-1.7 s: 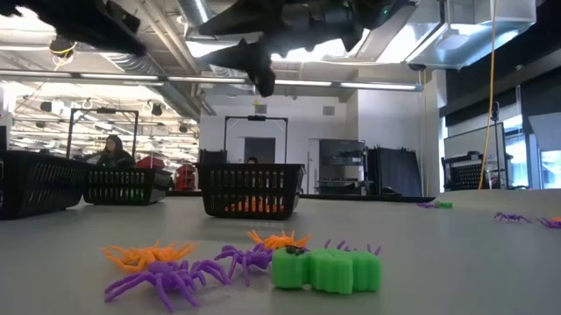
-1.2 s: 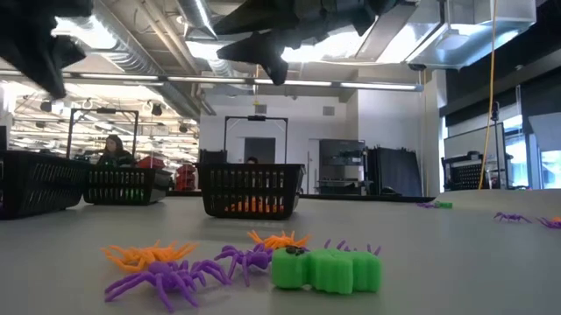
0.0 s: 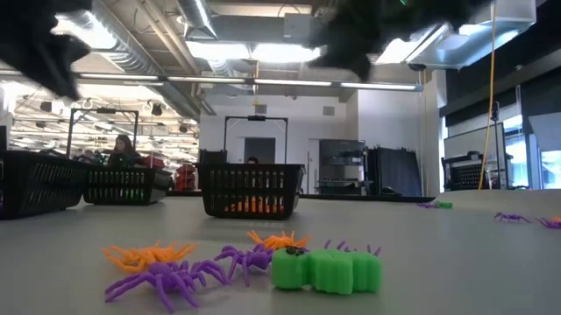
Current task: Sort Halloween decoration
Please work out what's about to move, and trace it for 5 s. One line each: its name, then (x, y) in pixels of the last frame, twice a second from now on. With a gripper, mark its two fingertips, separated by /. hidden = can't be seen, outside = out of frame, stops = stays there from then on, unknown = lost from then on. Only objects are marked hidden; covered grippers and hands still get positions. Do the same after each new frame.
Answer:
robot's left gripper: (77, 98)/(64, 95) (125, 44)/(109, 37) (147, 21)/(136, 11) (148, 22)/(136, 12) (148, 23)/(136, 14) (148, 23)/(136, 14) (148, 24)/(137, 14) (149, 26)/(139, 17) (149, 27)/(139, 18) (151, 29)/(141, 20) (151, 30)/(142, 21)
robot's right gripper: (306, 56)/(309, 71) (377, 135)/(387, 136) (414, 173)/(427, 173) (427, 202)/(440, 200) (432, 214)/(442, 212) (430, 208)/(431, 208) (422, 194)/(425, 193) (416, 213)/(430, 211) (420, 209)/(421, 208) (364, 166)/(365, 167) (294, 85)/(294, 86)

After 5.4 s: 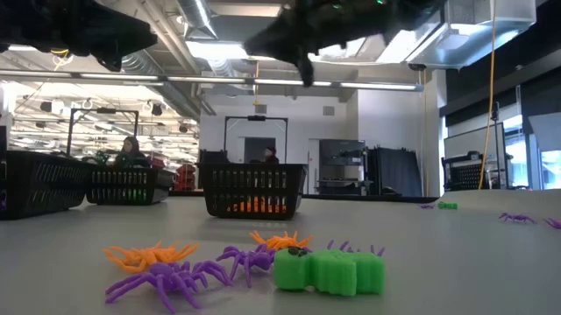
robot's left gripper: (155, 37)/(149, 28) (149, 34)/(145, 26) (138, 73)/(140, 69) (139, 71)/(141, 67) (139, 71)/(139, 65) (139, 70)/(137, 63) (141, 66)/(141, 60) (145, 64)/(144, 58) (181, 65)/(184, 61) (221, 131)/(224, 129) (236, 183)/(238, 183)
robot's right gripper: (242, 49)/(242, 50) (136, 37)/(137, 39) (55, 53)/(59, 57) (48, 50)/(76, 83) (201, 54)/(213, 68) (238, 93)/(251, 100) (271, 128)/(281, 138) (247, 86)/(256, 100) (266, 62)/(271, 78) (299, 31)/(301, 49) (302, 35)/(303, 52)

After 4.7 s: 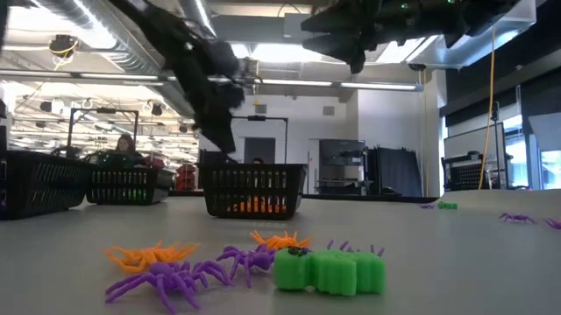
green monster toy: hidden hidden hidden (231, 158) (163, 120) hidden hidden hidden hidden hidden hidden
robot's left gripper: (232, 153)/(235, 152) (233, 194)/(235, 194) (233, 204)/(234, 205) (232, 169)/(232, 169) (157, 112)/(157, 112) (126, 126)/(125, 126) (200, 109)/(202, 106) (234, 167)/(238, 166) (242, 196)/(248, 196) (245, 205)/(247, 205) (234, 159)/(234, 159)
robot's right gripper: (301, 28)/(302, 46) (302, 33)/(303, 51) (302, 35)/(303, 53) (303, 39)/(304, 56) (303, 38)/(304, 56) (303, 38)/(304, 56) (302, 38)/(303, 56) (302, 38)/(303, 56) (302, 38)/(303, 56) (302, 40)/(304, 58) (303, 46)/(305, 63)

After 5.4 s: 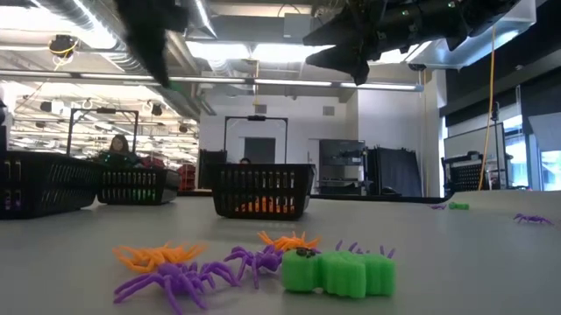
purple toy spider: hidden hidden hidden hidden hidden hidden (219, 157) (136, 38) (44, 59) (26, 101) hidden
robot's left gripper: (165, 86)/(165, 86) (125, 100)/(126, 99) (186, 84)/(189, 80) (219, 164)/(224, 165) (224, 197)/(232, 198) (220, 201)/(223, 202) (219, 153)/(219, 153) (138, 38)/(138, 38) (46, 62)/(46, 62) (26, 123)/(24, 122) (40, 121)/(37, 118)

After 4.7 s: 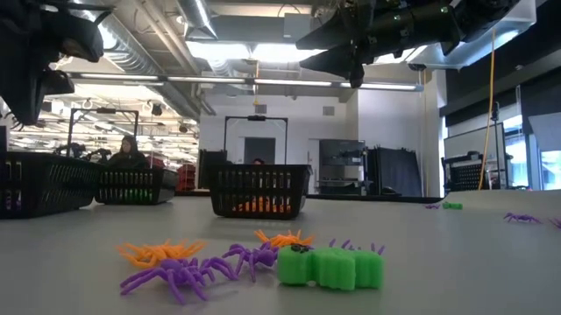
robot's left gripper: (28, 124)/(25, 123) (51, 119)/(43, 111) (159, 93)/(158, 87) (222, 113)/(225, 108) (229, 153)/(233, 151) (229, 167)/(231, 164) (241, 194)/(243, 193) (242, 212)/(245, 213) (247, 194)/(247, 194) (226, 117)/(226, 117) (247, 158)/(247, 158)
robot's right gripper: (296, 48)/(299, 65) (296, 48)/(299, 65) (296, 48)/(299, 66) (296, 50)/(300, 67) (297, 55)/(301, 71) (296, 53)/(301, 69) (296, 53)/(301, 69) (296, 55)/(301, 71) (297, 57)/(302, 73) stops

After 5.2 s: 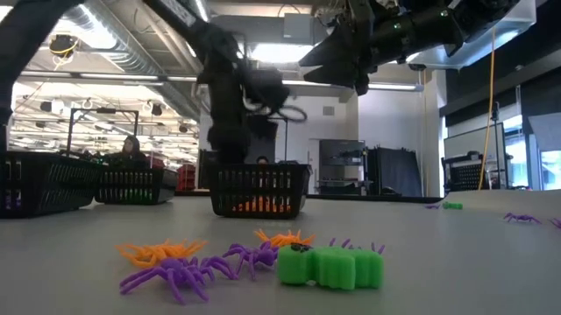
robot's left gripper: (239, 194)/(239, 194) (229, 200)/(229, 200) (200, 199)/(200, 199) (224, 136)/(224, 136) (222, 88)/(222, 88) (224, 114)/(225, 113) (239, 112)/(241, 111) (248, 157)/(250, 159) (242, 202)/(244, 205) (247, 207)/(248, 208) (240, 162)/(240, 162)
robot's right gripper: (299, 65)/(304, 80) (299, 64)/(304, 79) (298, 64)/(304, 79) (297, 77)/(304, 90) stops

